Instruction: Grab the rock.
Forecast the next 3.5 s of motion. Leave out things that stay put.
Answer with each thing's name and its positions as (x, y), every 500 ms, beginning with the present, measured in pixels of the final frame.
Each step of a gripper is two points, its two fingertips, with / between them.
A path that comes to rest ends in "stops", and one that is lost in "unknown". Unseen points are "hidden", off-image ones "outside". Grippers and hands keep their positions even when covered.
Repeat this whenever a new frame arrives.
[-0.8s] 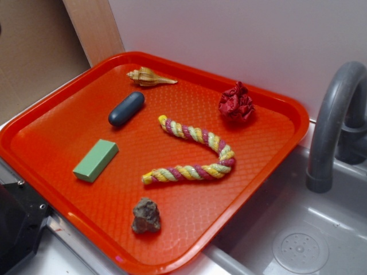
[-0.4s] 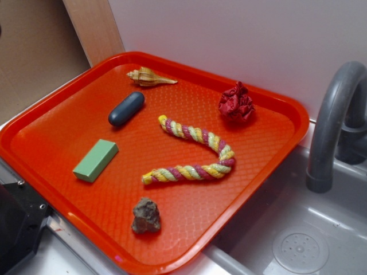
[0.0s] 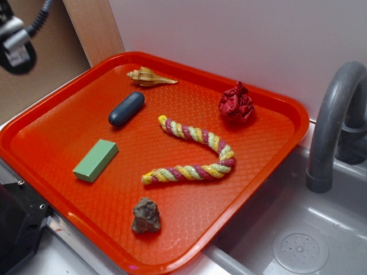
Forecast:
brown rock: (146, 216) (146, 216) (146, 216) (146, 216) (143, 215) (134, 204) (122, 121) hidden
robot's right gripper: outside/(17, 67) (66, 131)/(106, 147) (102, 170)/(147, 178) (129, 207)/(173, 216) (140, 227)/(181, 238) (132, 216)/(160, 226) (124, 125)/(153, 134) outside/(106, 4)

